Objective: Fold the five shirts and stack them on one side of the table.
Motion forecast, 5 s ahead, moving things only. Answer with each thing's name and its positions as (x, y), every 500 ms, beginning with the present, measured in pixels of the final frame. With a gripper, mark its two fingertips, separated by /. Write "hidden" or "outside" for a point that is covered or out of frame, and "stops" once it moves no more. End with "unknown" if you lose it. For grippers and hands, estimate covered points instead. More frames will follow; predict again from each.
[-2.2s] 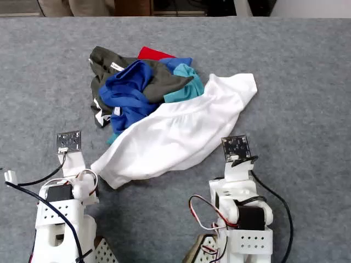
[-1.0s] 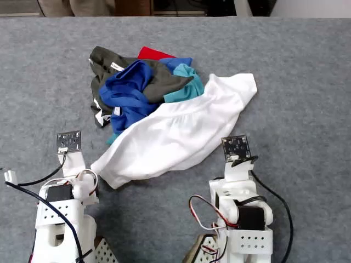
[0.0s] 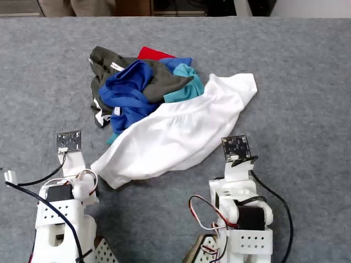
right gripper: (230, 178)/(223, 179) (230, 178)/(223, 179) (230, 178)/(223, 179) (230, 178)/(223, 179) (230, 178)/(223, 179) (230, 178)/(223, 179) (230, 178)/(223, 179) (232, 163)/(221, 165) (217, 145)/(203, 149) (198, 127)/(179, 133) (186, 117)/(171, 122)

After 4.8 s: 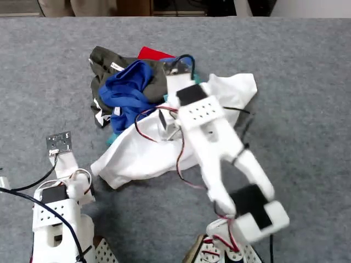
white shirt: (178, 131) (178, 135) (203, 115) (265, 122) (261, 135) (262, 137) (262, 137) (257, 139) (253, 141) stops
teal shirt: (165, 107) (165, 108) (174, 104) (228, 127) (226, 134) (227, 133) (222, 129) (189, 113) (130, 99) (96, 95) (80, 94)
royal blue shirt: (133, 94) (133, 94) (134, 94) (139, 100) (139, 100) (138, 99) (134, 95) (79, 88) (40, 91) (33, 95) (27, 96)
dark olive shirt: (132, 82) (132, 82) (130, 82) (135, 85) (135, 85) (134, 85) (129, 83) (84, 74) (77, 75) (87, 73) (81, 71)
red shirt: (166, 88) (166, 88) (167, 89) (172, 97) (172, 97) (171, 96) (170, 93) (132, 81) (82, 69) (56, 62) (46, 61)
left gripper: (76, 184)/(83, 182) (76, 184)/(82, 182) (75, 182)/(82, 181) (78, 148)/(90, 147) (154, 126)/(173, 133) (187, 116)/(204, 122) (182, 110)/(190, 114) (121, 89)/(126, 90) (33, 67)/(38, 65) outside outside
right gripper: (186, 116)/(166, 124) (185, 118)/(179, 120) (238, 74)/(232, 74) (298, 85)/(291, 84) (285, 104)/(273, 108) (272, 126)/(258, 132) (270, 130)/(255, 135) (268, 134)/(253, 138) stops

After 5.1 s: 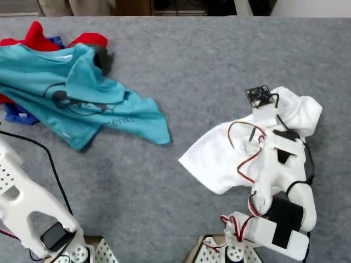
teal shirt: (77, 94) (79, 98) (81, 101) (81, 102) (47, 125) (36, 146) (25, 167) (21, 152) (17, 137) stops
royal blue shirt: (26, 96) (26, 95) (26, 93) (26, 93) (14, 74) (12, 82) (9, 89) (11, 86) (12, 83) stops
dark olive shirt: (80, 70) (82, 70) (85, 70) (85, 69) (44, 82) (29, 99) (14, 116) (15, 112) (16, 108) stops
red shirt: (44, 61) (44, 61) (45, 60) (47, 59) (14, 68) hidden hidden hidden (2, 72) stops
left gripper: outside outside (45, 68)/(80, 54) (54, 78)/(60, 74) (0, 105)/(5, 101) outside outside outside outside outside outside
right gripper: (268, 135)/(252, 139) (268, 135)/(252, 139) (268, 135)/(252, 139) (268, 135)/(252, 139) (268, 135)/(252, 139) (268, 135)/(252, 139) (268, 135)/(252, 139) (268, 131)/(253, 135) (269, 127)/(254, 131) (255, 128)/(241, 134) (238, 130)/(224, 138)

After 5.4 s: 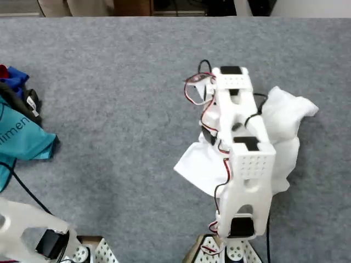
white shirt: (248, 147) (212, 133) (176, 121) (138, 121) (151, 130) (177, 141) (181, 147) (179, 152) (177, 157) (182, 146) (176, 109)
left gripper: outside outside outside outside outside (63, 105)/(81, 102) (81, 123)/(96, 122) (104, 145)/(115, 146) (126, 167)/(134, 170) (128, 140)/(135, 142) (112, 99)/(118, 98)
right gripper: (224, 132)/(211, 141) (161, 104)/(152, 112) (115, 81)/(110, 87) (133, 76)/(128, 82) (184, 94)/(179, 100) (243, 118)/(239, 123) (247, 122)/(243, 126) (237, 120)/(233, 125) (227, 119)/(223, 123) (228, 102)/(224, 106) (240, 59)/(236, 63)

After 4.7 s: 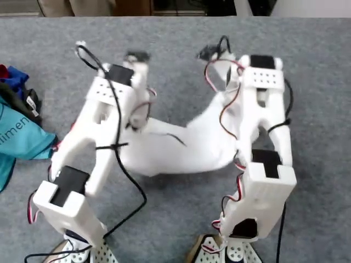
white shirt: (184, 141) (171, 88) (175, 81) (190, 97) (195, 101) (202, 108) (201, 109) (199, 107) (196, 104) stops
left gripper: (129, 129)/(135, 130) (100, 79)/(106, 77) (72, 56)/(82, 48) (42, 62)/(66, 45) (87, 84)/(109, 77) (174, 123)/(194, 128) (188, 128)/(202, 131) (183, 113)/(188, 115) (153, 99)/(161, 99) (160, 100)/(175, 105) (179, 125)/(190, 138)
right gripper: (229, 95)/(225, 100) (248, 34)/(243, 38) (258, 35)/(252, 41) (260, 22)/(255, 27) (257, 29)/(252, 33) (296, 72)/(290, 73) (303, 82)/(297, 82) (302, 84)/(296, 83) (295, 84)/(289, 84) (293, 84)/(287, 84) (292, 84)/(286, 84)

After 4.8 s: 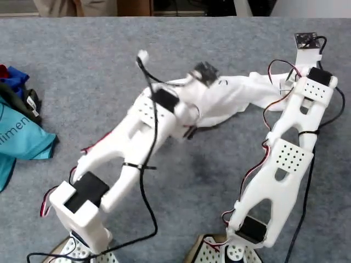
white shirt: (196, 104) (196, 104) (197, 102) (198, 100) (198, 98) (197, 96) (197, 104) stops
left gripper: (179, 122)/(190, 135) (179, 130)/(190, 142) (173, 117)/(179, 122) (172, 111)/(178, 115) (170, 105)/(176, 108) (167, 100)/(173, 103) (165, 108)/(177, 113) (167, 118)/(179, 129) (167, 124)/(178, 137) (170, 124)/(178, 137) (168, 122)/(173, 135)

